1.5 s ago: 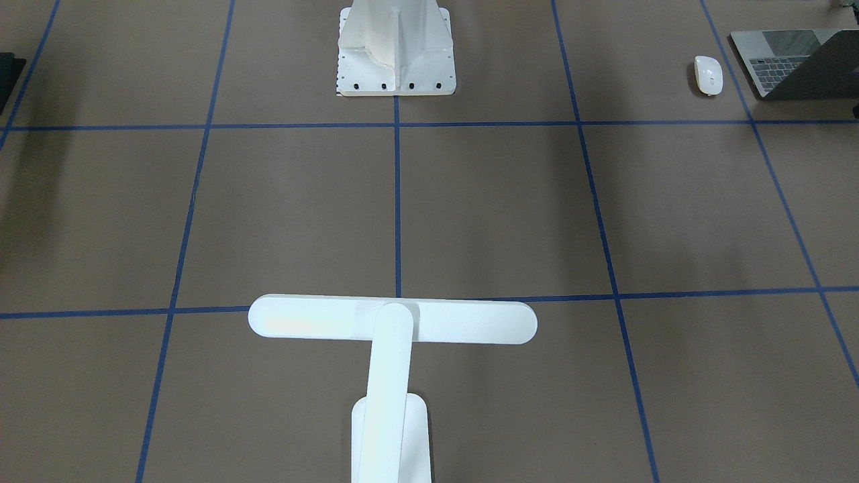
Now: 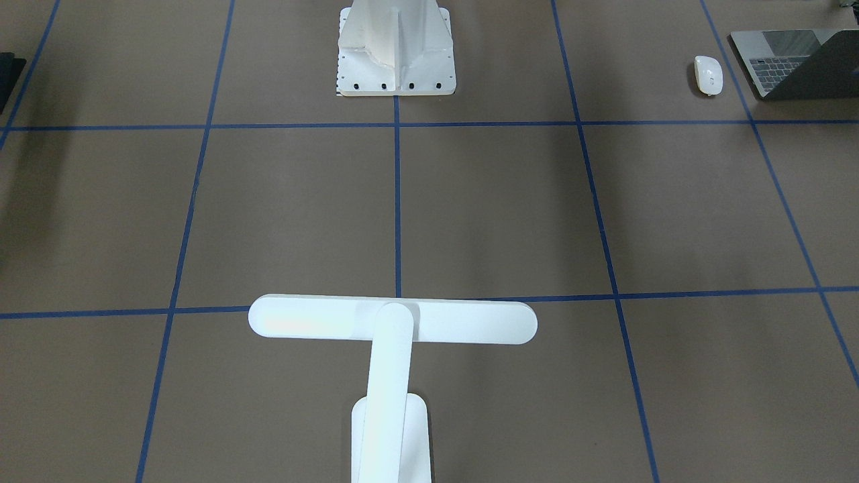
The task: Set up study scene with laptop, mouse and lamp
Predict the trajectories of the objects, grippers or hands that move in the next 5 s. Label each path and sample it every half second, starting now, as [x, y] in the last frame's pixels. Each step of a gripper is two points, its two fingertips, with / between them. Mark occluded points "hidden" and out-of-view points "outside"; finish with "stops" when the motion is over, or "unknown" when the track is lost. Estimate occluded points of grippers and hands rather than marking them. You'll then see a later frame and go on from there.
grey laptop: [805, 64] [805, 64] [805, 64] [805, 64] [805, 64] [805, 64] [808, 66] [812, 68] [817, 72] [826, 109] [825, 151]

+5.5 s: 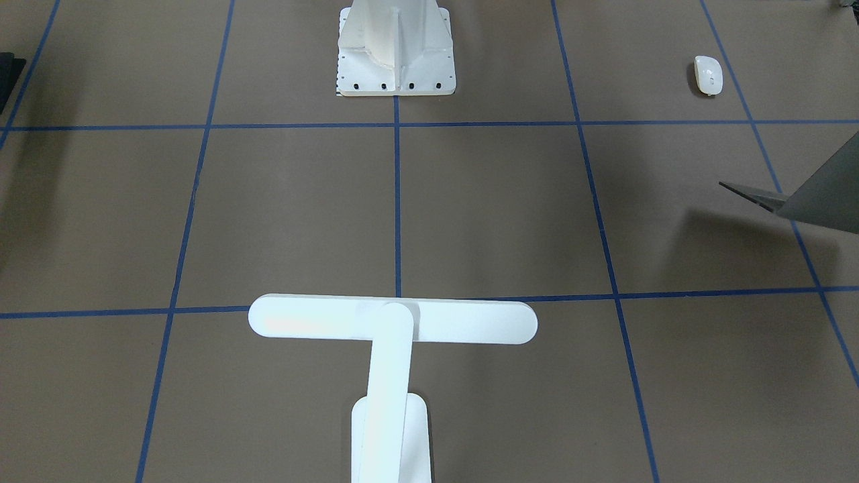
grey laptop: [824, 192] [757, 201] [683, 208] [606, 225] [531, 250] [500, 267] [496, 275] stops
robot's left gripper: outside outside [703, 181]/[704, 184] [591, 204]/[592, 207] [524, 248]/[524, 251] [512, 295]/[512, 297] [509, 307]/[510, 312] [504, 282]/[507, 323] [541, 229]/[540, 282] [639, 178]/[629, 214] [766, 158]/[745, 183]

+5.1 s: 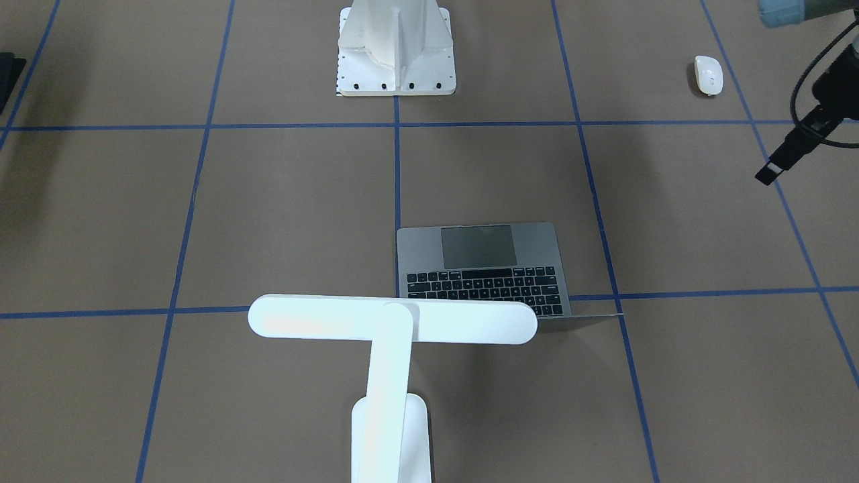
robot's left gripper: [783, 158]/[759, 181] outside/[836, 173] outside outside outside outside outside outside stops

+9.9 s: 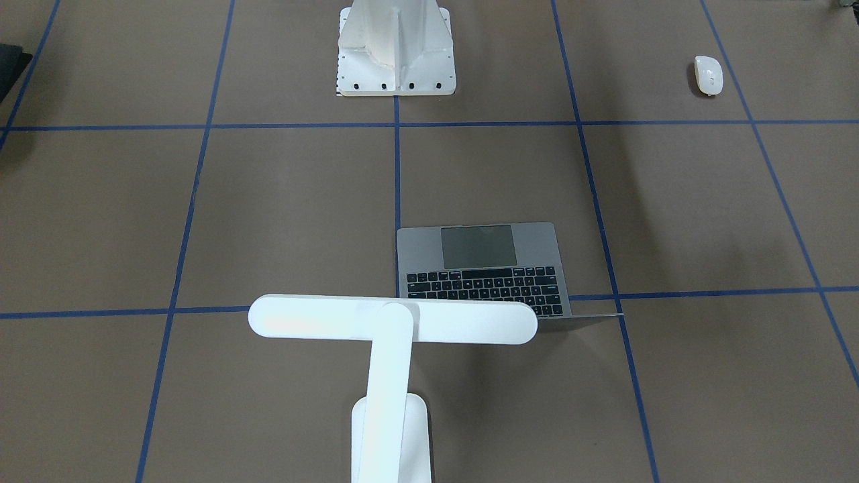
black mouse pad: [9, 67] [10, 65] [14, 75] [19, 93] [33, 116] [94, 165] [152, 207] [200, 223] [204, 242] [201, 261] [226, 264]
robot's right gripper: outside outside outside outside outside [30, 152]/[30, 151] [137, 181]/[137, 181] [206, 205]/[206, 205] [208, 255]/[208, 255] [185, 287]/[185, 287] [197, 306]/[197, 305]

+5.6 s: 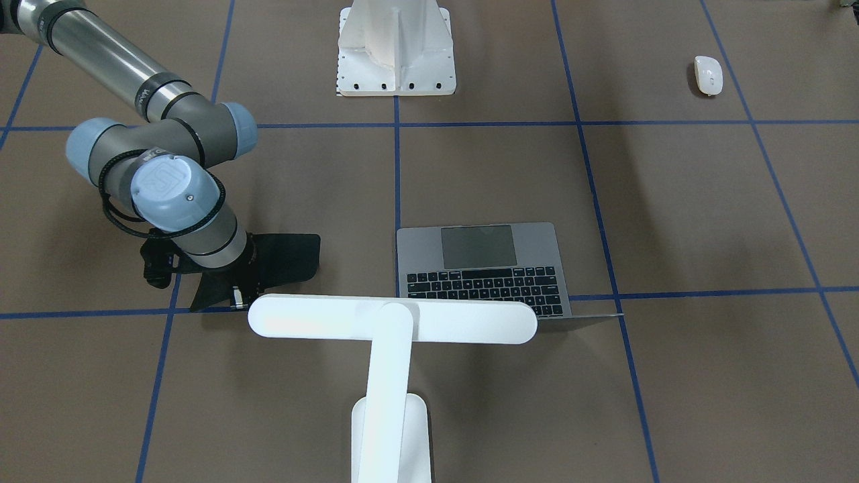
black mouse pad: [258, 267] [317, 266] [323, 267] stops
robot's left gripper: outside outside outside outside outside outside outside/[857, 109] [856, 113]/[812, 105] [814, 89]/[772, 84] [783, 85]/[741, 82] [764, 77]/[725, 74]
robot's right gripper: [275, 285]/[275, 285] [321, 287]/[321, 287] [331, 290]/[331, 289] [332, 299]/[332, 269] [278, 292]/[260, 253] [171, 265]/[128, 242] [29, 227]/outside outside outside stops

